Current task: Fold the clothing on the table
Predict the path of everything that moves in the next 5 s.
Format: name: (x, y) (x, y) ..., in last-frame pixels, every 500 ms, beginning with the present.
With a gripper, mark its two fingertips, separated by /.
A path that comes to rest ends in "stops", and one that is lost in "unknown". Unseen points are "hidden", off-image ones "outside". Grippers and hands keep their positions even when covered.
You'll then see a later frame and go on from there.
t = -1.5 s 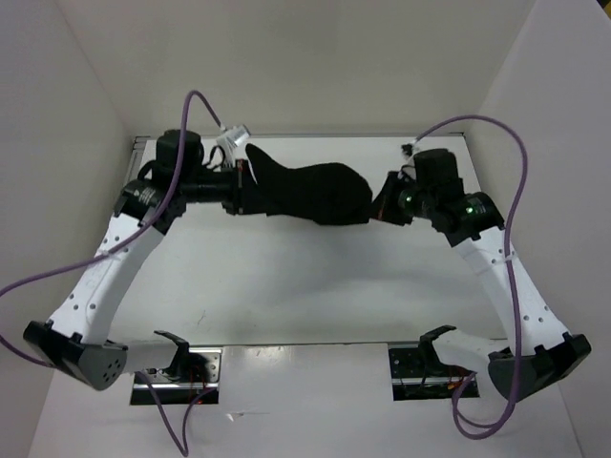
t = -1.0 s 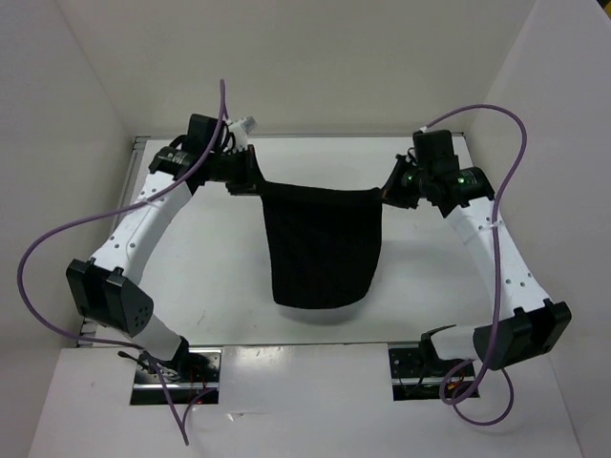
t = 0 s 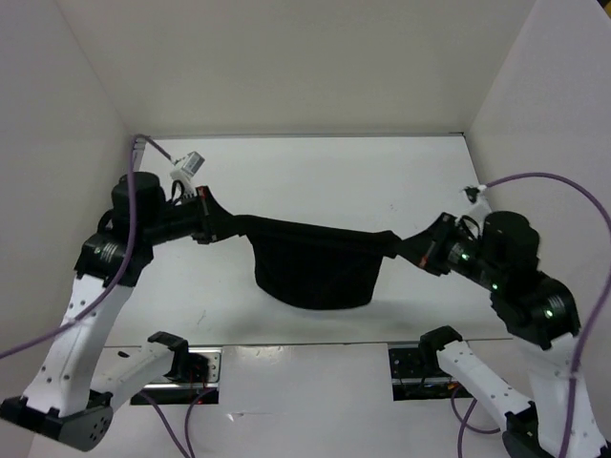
black cloth garment: (317, 260) (320, 242) (322, 225) (324, 219) (323, 223) (323, 228) (324, 233) (325, 237) (328, 241) (334, 244) (337, 245)
robot's left gripper: (248, 224)/(248, 224) (264, 231)/(264, 231) (275, 188)/(275, 188) (275, 182)/(275, 182) (276, 216)/(276, 216) (276, 236)/(276, 236) (276, 245)/(276, 245) (277, 246)/(277, 246) (278, 261)/(278, 261) (265, 283)/(286, 276) (268, 248)/(287, 241)
robot's right gripper: (393, 243)/(393, 243) (367, 244)/(367, 244) (371, 194)/(371, 194) (371, 191)/(371, 191) (376, 205)/(376, 205) (378, 229)/(378, 229) (377, 245)/(377, 245) (379, 249)/(379, 249) (381, 250)/(381, 250) (387, 251)/(392, 253) (390, 228)/(399, 232)

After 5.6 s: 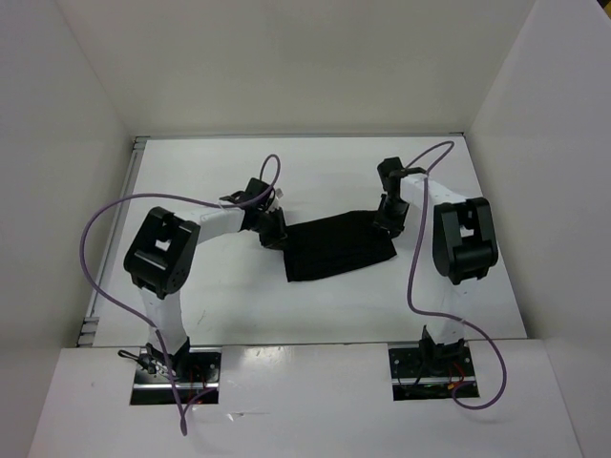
black cloth garment: (337, 245) (323, 248) (320, 248) (318, 248) (318, 248) (317, 248) (314, 248) (311, 248) stops
robot's left gripper: (293, 249)/(293, 249) (277, 245)/(283, 242) (264, 238)/(281, 232) (273, 236)/(289, 231) (275, 236)/(290, 230) (277, 235)/(291, 229) (297, 238)/(303, 235) (310, 229)/(310, 229) (314, 230)/(314, 230) (322, 231)/(322, 231) (292, 199)/(292, 199)
robot's right gripper: (379, 237)/(387, 240) (366, 250)/(375, 253) (365, 230)/(375, 234) (361, 250)/(372, 254) (360, 249)/(374, 252) (363, 252)/(377, 255) (361, 253)/(361, 253) (359, 248)/(359, 248) (358, 249)/(358, 249) (336, 224)/(336, 224) (334, 229)/(334, 229)

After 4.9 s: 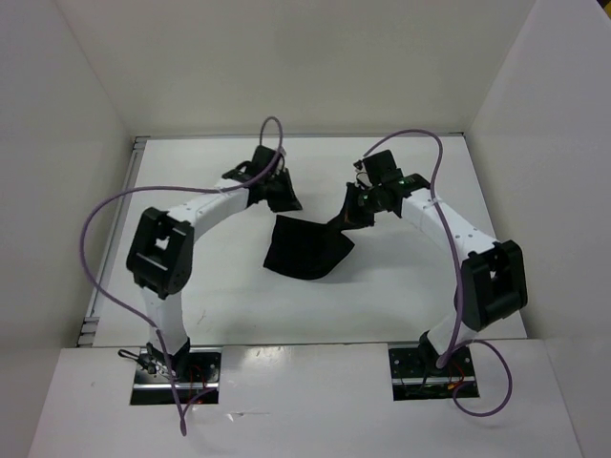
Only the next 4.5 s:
black cloth garment: (307, 247) (304, 248) (300, 249) (298, 249) stops
robot's left gripper: (301, 208)/(301, 208) (261, 237)/(261, 237) (268, 251)/(268, 251) (270, 252)/(270, 252) (270, 253)/(270, 253) (264, 248)/(264, 248) (292, 225)/(292, 225) (307, 229)/(307, 229) (285, 222)/(285, 222) (267, 217)/(267, 217)
robot's right gripper: (335, 228)/(335, 228) (325, 231)/(325, 231) (302, 238)/(302, 238) (289, 236)/(289, 236) (282, 238)/(282, 238) (264, 222)/(271, 225) (309, 188)/(309, 188) (311, 239)/(311, 239) (312, 260)/(312, 260) (312, 256)/(313, 256)

